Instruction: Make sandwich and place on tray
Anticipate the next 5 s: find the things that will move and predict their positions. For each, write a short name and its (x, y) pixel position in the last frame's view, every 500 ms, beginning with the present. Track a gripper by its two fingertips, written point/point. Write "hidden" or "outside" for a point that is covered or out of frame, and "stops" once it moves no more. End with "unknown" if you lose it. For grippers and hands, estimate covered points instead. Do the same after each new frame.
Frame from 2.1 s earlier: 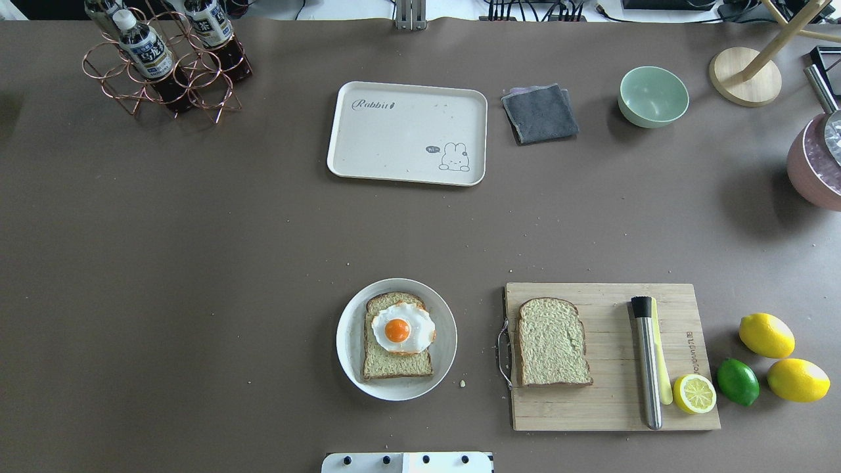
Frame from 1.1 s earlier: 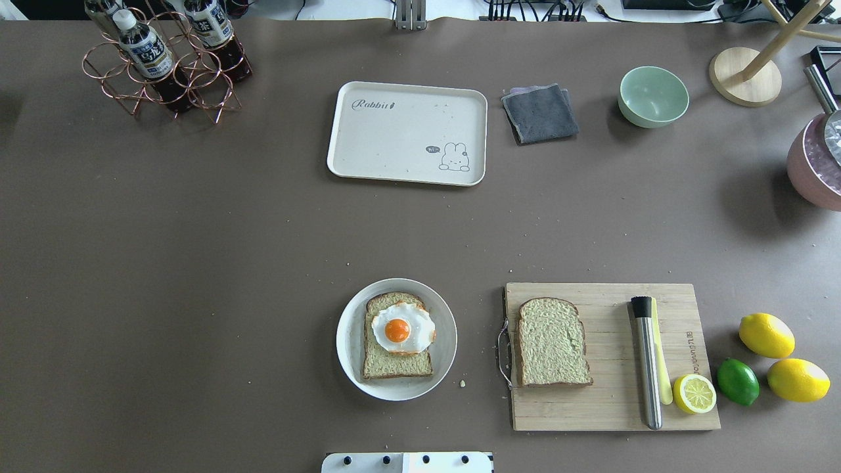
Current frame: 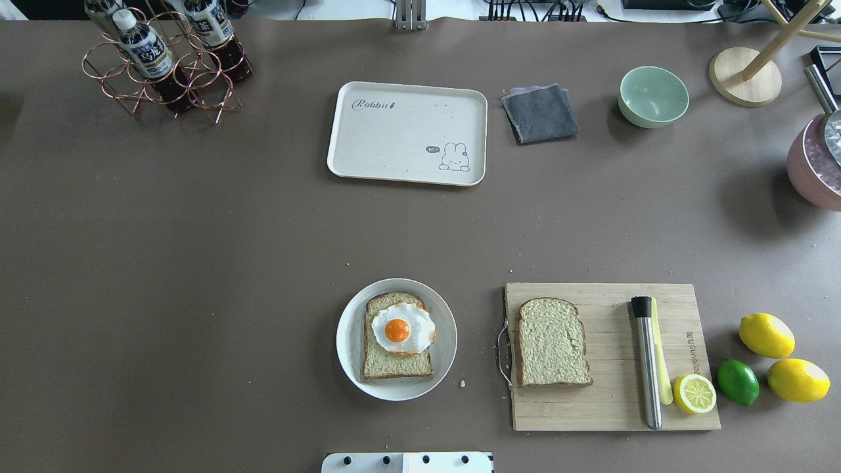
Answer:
slice of bread: (553, 342) (553, 342) (553, 342) (553, 342) (553, 342) (553, 342) (553, 342) (553, 342) (555, 342) (546, 342) (536, 339)
robot's left gripper: outside outside (37, 171)/(85, 162) (103, 172)/(150, 160) (136, 182)/(184, 171) (148, 188)/(196, 176) stops
robot's right gripper: outside outside (830, 155)/outside (721, 184)/(766, 189) (643, 233)/(688, 240) (574, 297)/(619, 303) (553, 330)/(599, 333) (555, 334)/(600, 337) (563, 336)/(584, 337) (564, 335)/(573, 336) (559, 332)/(564, 333)

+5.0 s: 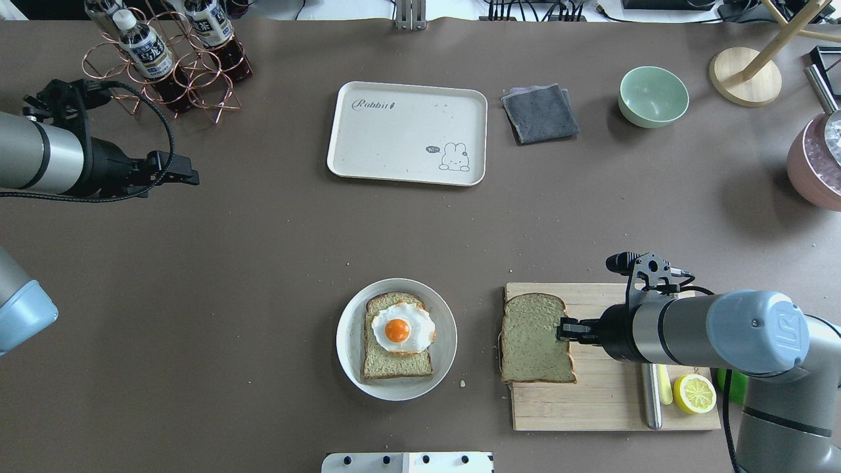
slice of bread: (536, 339) (499, 333) (431, 338) (399, 336) (393, 330) stops
robot's left gripper: (149, 191)/(196, 180) (150, 194)/(197, 183) (149, 195)/(197, 184) (152, 200)/(199, 188) (156, 203)/(204, 191) (158, 202)/(206, 192) (184, 220)/(231, 208) (256, 290)/(301, 278) (302, 335)/(333, 329) (320, 338)/(347, 333) (338, 336)/(347, 335)
robot's right gripper: (559, 332)/(563, 333) (521, 324)/(524, 324) (456, 330)/(460, 331) (425, 332)/(429, 333) (418, 325)/(423, 326) (403, 314)/(440, 324) (435, 284)/(480, 299) (494, 246)/(537, 265) (538, 228)/(580, 246) stops

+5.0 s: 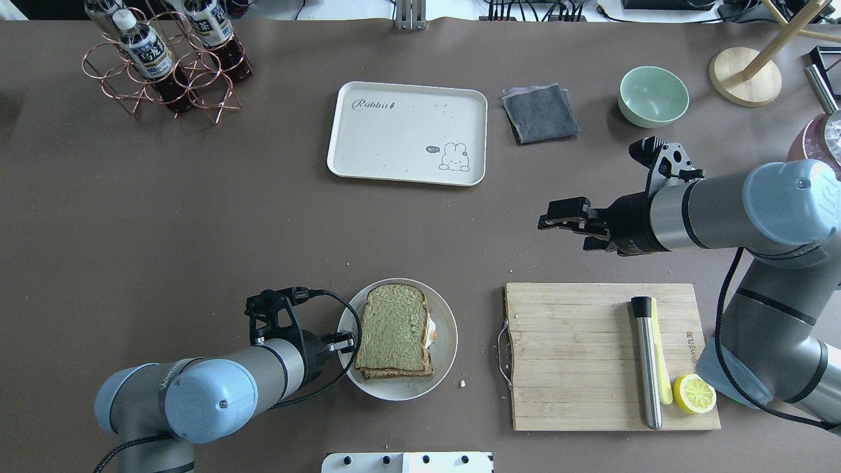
slice of bread: (392, 328) (396, 305) (401, 265) (409, 213) (412, 158) (403, 125) (400, 120) stops
slice of bread: (397, 336) (401, 314) (406, 275) (413, 225) (416, 169) (409, 135) stops
fried egg: (403, 328) (407, 307) (411, 268) (417, 216) (419, 161) (409, 127) (406, 123) stops
round white plate: (397, 339) (401, 318) (405, 278) (411, 226) (415, 170) (407, 134) (403, 130) stops
robot's left gripper: (338, 336)/(347, 335) (347, 336)/(348, 336) (349, 320)/(350, 320) (353, 237)/(355, 236) (360, 183)/(361, 182) (356, 149)/(357, 148) (356, 148)/(357, 148) (358, 145)/(359, 145) (344, 143)/(367, 130) (327, 128)/(366, 105) (285, 136)/(330, 113)
robot's right gripper: (540, 224)/(582, 243) (541, 224)/(582, 243) (541, 224)/(583, 243) (541, 218)/(583, 237) (541, 214)/(582, 234) (542, 213)/(583, 233) (541, 212)/(582, 232) (540, 212)/(582, 232) (541, 211)/(582, 230) (544, 199)/(585, 219) (589, 163)/(630, 184)

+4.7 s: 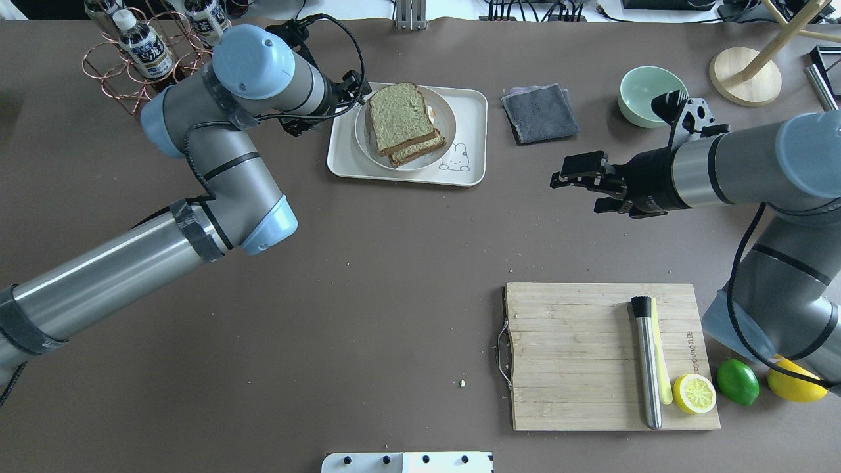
robot's left gripper: (318, 127)/(358, 103) (259, 138)/(309, 118) (169, 100)/(230, 93) outside/(61, 36) outside outside outside outside outside outside outside
robot's right gripper: (553, 183)/(594, 205) (630, 156)/(673, 173) (755, 156)/(806, 158) outside outside outside outside outside outside outside outside

